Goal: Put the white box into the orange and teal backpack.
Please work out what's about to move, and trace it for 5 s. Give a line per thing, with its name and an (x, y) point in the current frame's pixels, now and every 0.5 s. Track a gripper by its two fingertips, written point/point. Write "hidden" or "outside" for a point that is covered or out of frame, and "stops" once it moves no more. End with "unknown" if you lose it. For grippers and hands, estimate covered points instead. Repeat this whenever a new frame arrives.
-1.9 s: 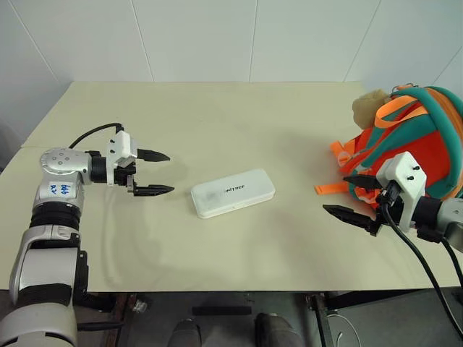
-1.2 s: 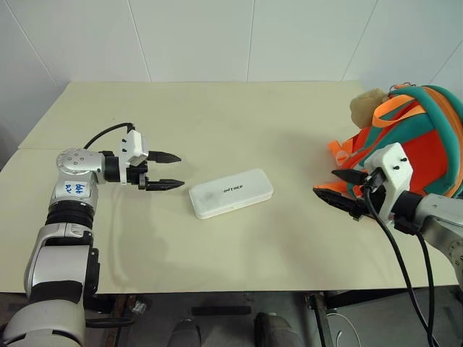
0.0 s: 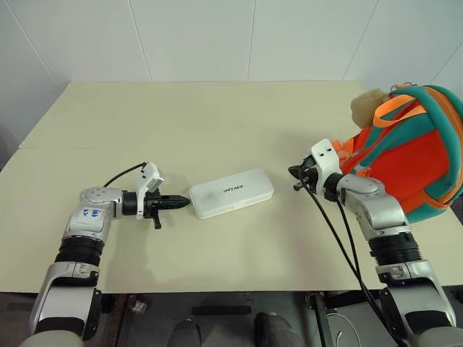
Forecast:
white plastic box: (232, 193) (232, 193) (233, 193) (234, 197) (240, 210) (245, 223) (249, 231) stops
left gripper: (190, 200)/(190, 202) (192, 201)/(192, 203) (193, 202)/(194, 204) (192, 203)/(193, 206) (196, 212)/(196, 215) (199, 221)/(199, 224) (200, 224)/(200, 227) (195, 209)/(197, 213) (195, 206)/(203, 211) (200, 224)/(209, 220) (205, 236)/(215, 224)
right gripper: (290, 168)/(288, 170) (277, 178)/(276, 179) (274, 179)/(272, 180) (276, 186)/(274, 188) (283, 204)/(282, 205) (291, 221)/(290, 223) (299, 230)/(298, 232) (312, 219)/(307, 226) (323, 204)/(304, 229) (320, 204)/(301, 227) (318, 203)/(298, 225)

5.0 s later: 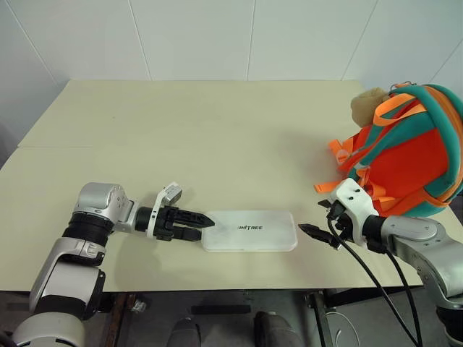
white plastic box: (249, 231) (253, 230) (255, 226) (260, 226) (266, 227) (282, 212) (288, 194) (271, 188) (247, 168) (210, 132) (204, 116)
orange and teal backpack: (408, 154) (408, 154) (408, 154) (408, 154) (408, 154) (408, 154) (408, 154) (406, 148) (389, 147) (325, 153) (305, 176)
tan plush bear zipper charm: (370, 109) (370, 109) (370, 109) (370, 109) (370, 109) (370, 109) (370, 109) (368, 103) (343, 104) (260, 127) (236, 172)
left gripper: (205, 236)/(215, 224) (214, 234)/(222, 222) (218, 229)/(226, 216) (220, 227)/(227, 221) (223, 228)/(231, 222) (236, 214)/(244, 208) (239, 200)/(247, 193) (227, 196)/(233, 190) (208, 181)/(214, 173) (179, 147)/(184, 140) (171, 133)/(176, 126)
right gripper: (318, 203)/(298, 225) (314, 205)/(295, 227) (313, 206)/(294, 228) (313, 206)/(293, 228) (323, 196)/(298, 213) (361, 183)/(332, 192) (387, 161)/(357, 162) (373, 133)/(347, 134) (350, 127)/(333, 128) (272, 140)/(262, 144) (272, 197)/(265, 201)

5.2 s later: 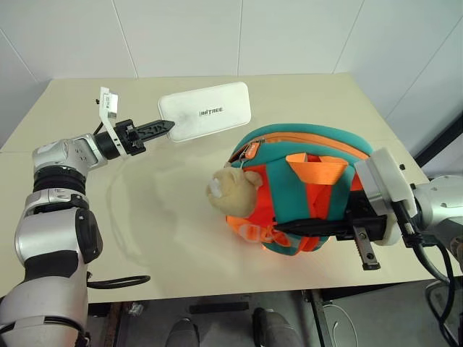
white plastic box: (205, 111) (198, 100) (185, 90) (199, 121) (210, 143) (225, 150) (235, 153) (255, 158) hidden hidden hidden
orange and teal backpack: (302, 187) (302, 176) (302, 170) (303, 170) (305, 169) (309, 169) (307, 168) (306, 168) (306, 167) stops
tan plush bear zipper charm: (233, 192) (244, 182) (252, 175) (256, 177) (259, 178) (261, 176) (258, 176) (255, 175) (255, 172) (258, 172) (261, 171)
left gripper: (170, 129)/(175, 123) (151, 121)/(158, 119) (127, 113)/(136, 115) (137, 132)/(147, 140) (151, 144)/(160, 157) (169, 140)/(175, 158) (188, 136)/(191, 153) (233, 144)/(232, 160) (258, 155)/(255, 171) (258, 157)/(258, 177) (258, 160)/(261, 183)
right gripper: (279, 223)/(273, 228) (289, 204)/(284, 208) (294, 191)/(291, 196) (296, 189)/(293, 194) (296, 187)/(293, 192) (295, 187)/(292, 192) (292, 186)/(289, 191) (288, 185)/(285, 190) stops

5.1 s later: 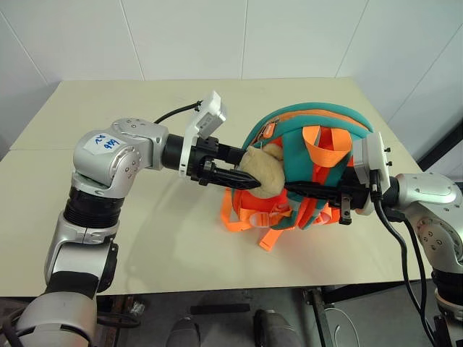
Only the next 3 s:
orange and teal backpack: (303, 165) (303, 166) (302, 167) (302, 168) (309, 170) (317, 177) (318, 177)
tan plush bear zipper charm: (262, 171) (249, 177) (230, 185) (212, 193) (221, 192) (220, 186) (223, 192)
left gripper: (258, 160)/(261, 184) (244, 168)/(246, 184) (226, 176)/(228, 189) (208, 184)/(210, 194) (218, 181)/(220, 192) (207, 165)/(211, 180) (185, 155)/(191, 171)
right gripper: (287, 183)/(284, 187) (287, 182)/(284, 186) (286, 181)/(283, 185) (286, 179)/(282, 184) (289, 188)/(286, 194) (317, 211)/(308, 222) (378, 195)/(362, 235)

